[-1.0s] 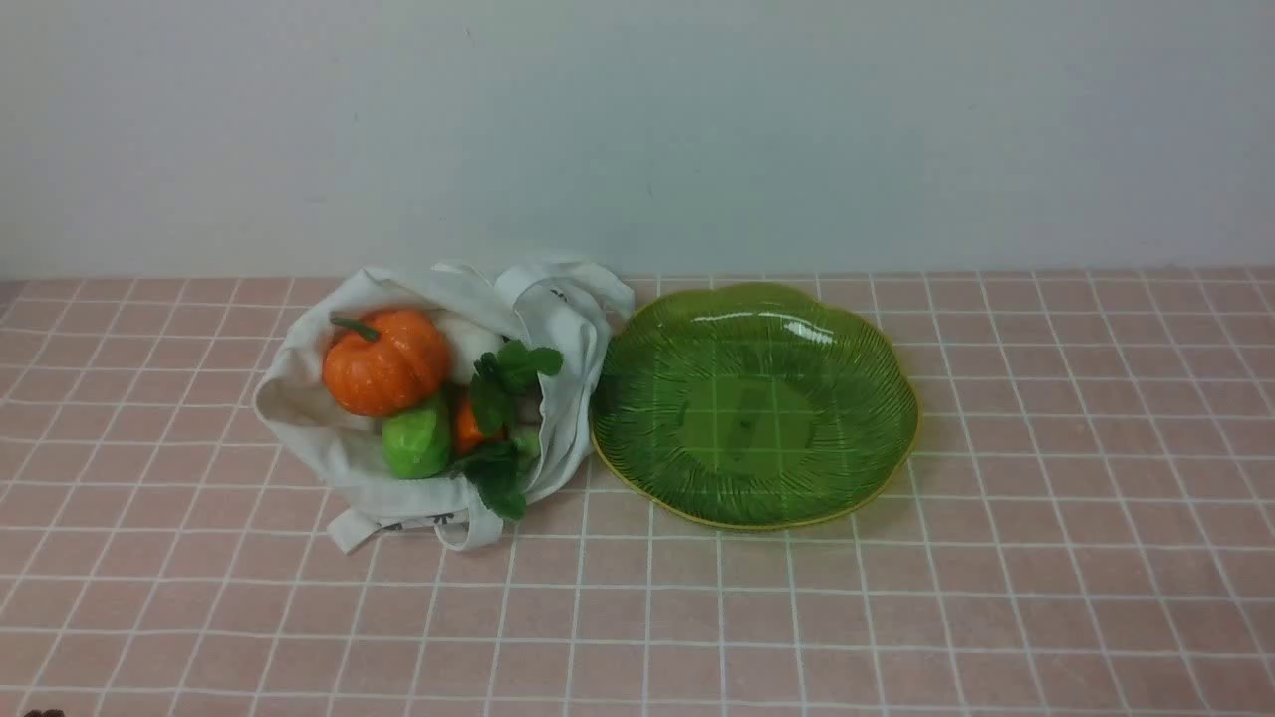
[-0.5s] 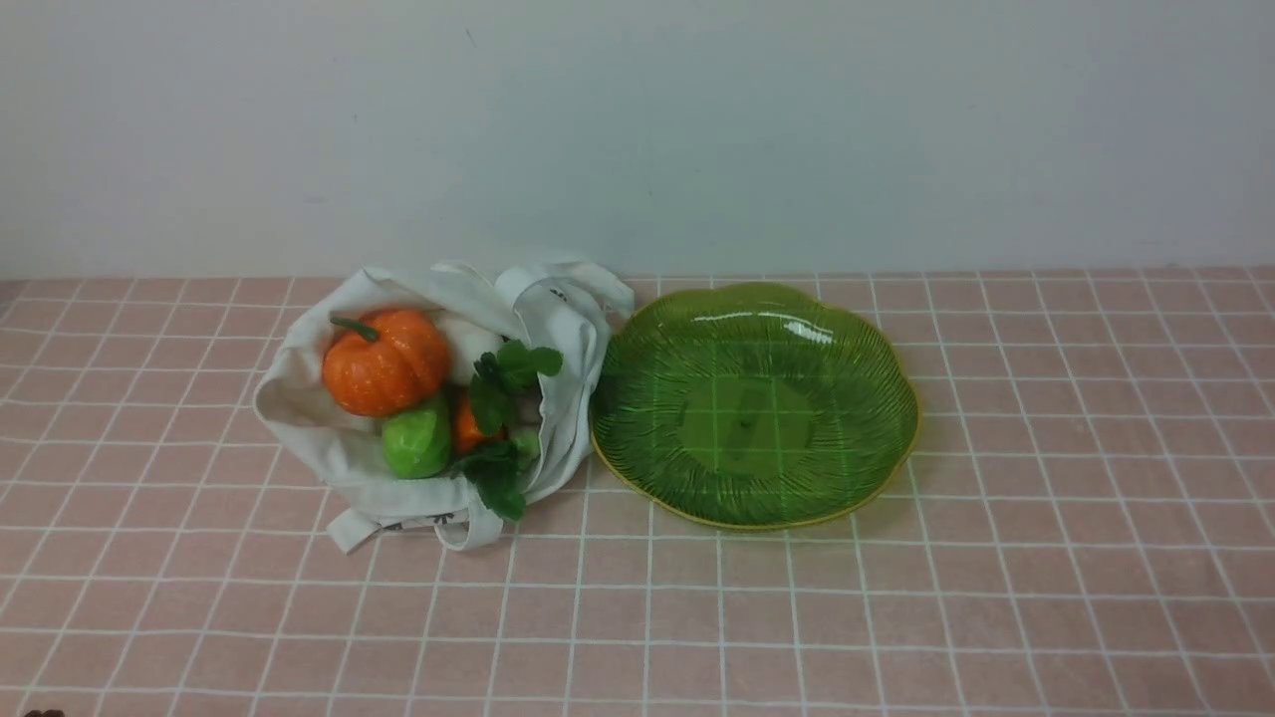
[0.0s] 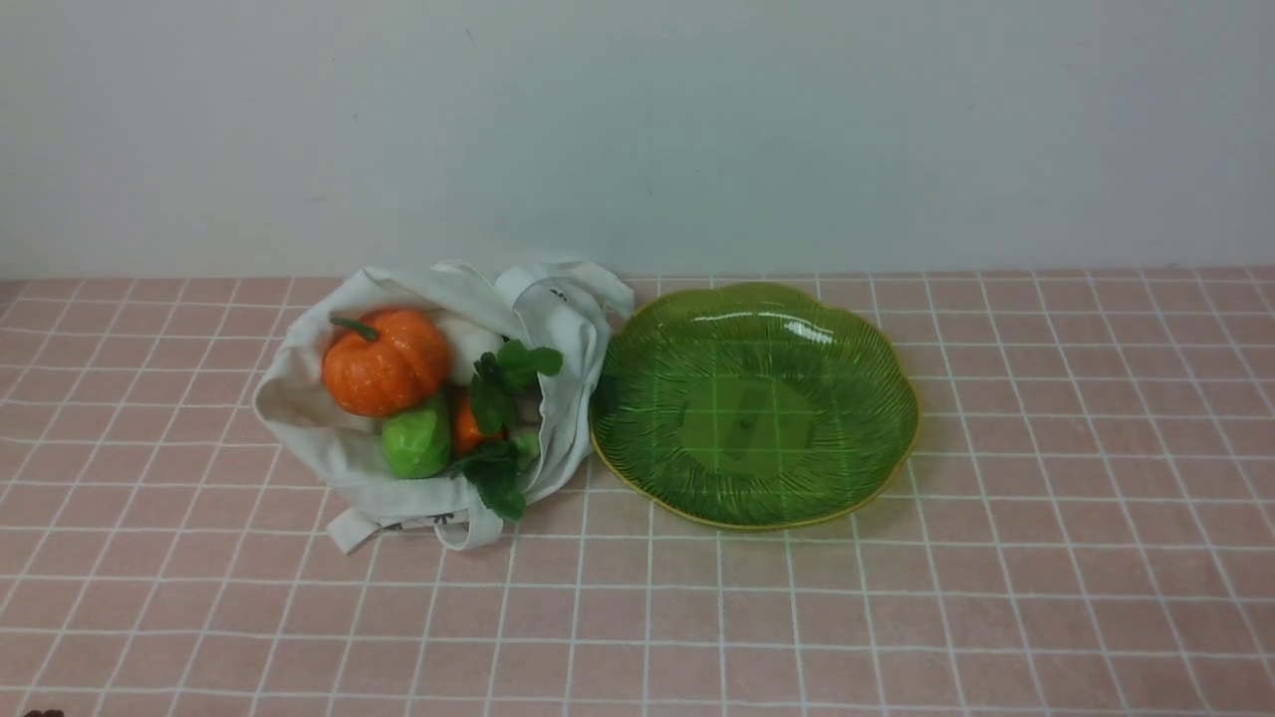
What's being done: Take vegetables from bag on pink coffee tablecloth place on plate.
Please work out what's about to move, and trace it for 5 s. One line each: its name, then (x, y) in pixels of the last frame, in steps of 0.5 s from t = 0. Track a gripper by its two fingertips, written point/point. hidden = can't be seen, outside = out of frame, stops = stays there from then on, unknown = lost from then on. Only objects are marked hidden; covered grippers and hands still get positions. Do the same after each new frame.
small orange pumpkin: (386, 363) (386, 363) (386, 363) (386, 363) (386, 352) (386, 339) (424, 334) (614, 358) (772, 385) (805, 413) (823, 424)
robot's left gripper: outside outside (143, 658)/(143, 658) (150, 484)/(166, 484) (318, 356)/(414, 380) (374, 370)/(439, 390) (330, 315)/(397, 331) (613, 319)/(677, 342) (745, 381)/(790, 409) (742, 306)/(818, 348) (577, 177)/(581, 179)

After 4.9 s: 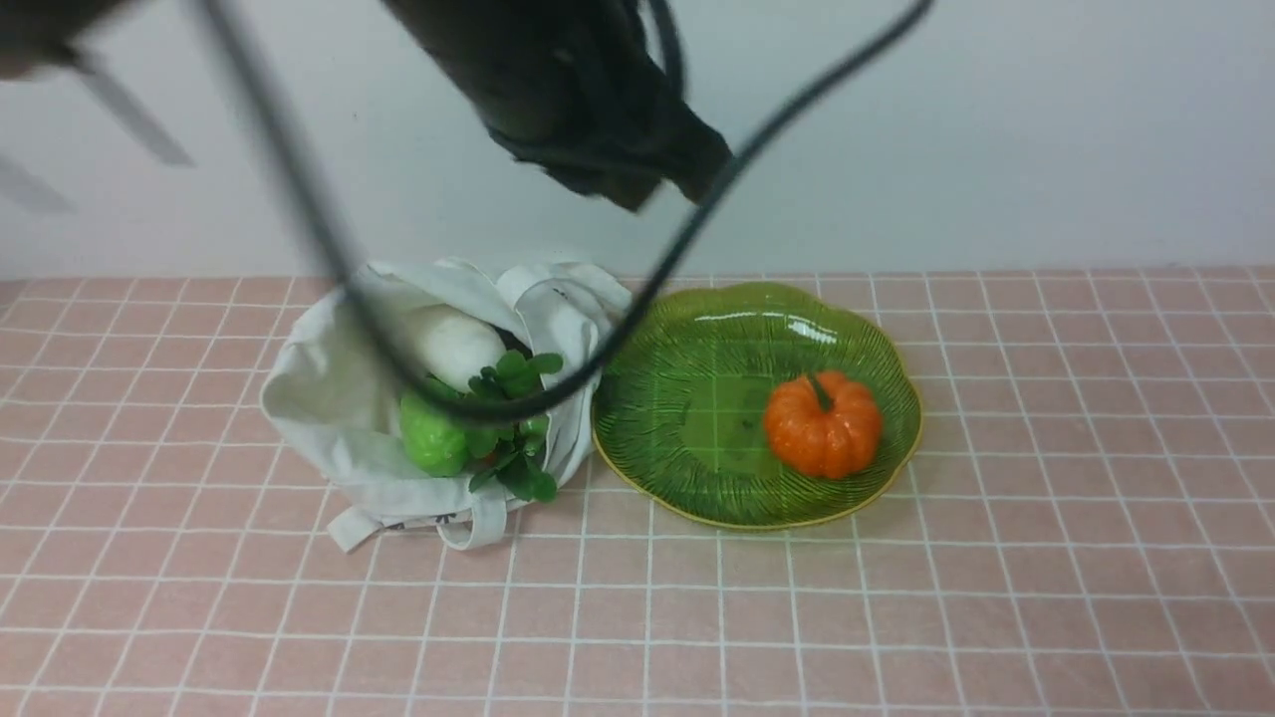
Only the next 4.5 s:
robot's left gripper: (631, 188)/(648, 198) (322, 611)/(322, 611) (361, 650)/(361, 650) (359, 700)/(359, 700) (158, 695)/(158, 695) outside outside stops

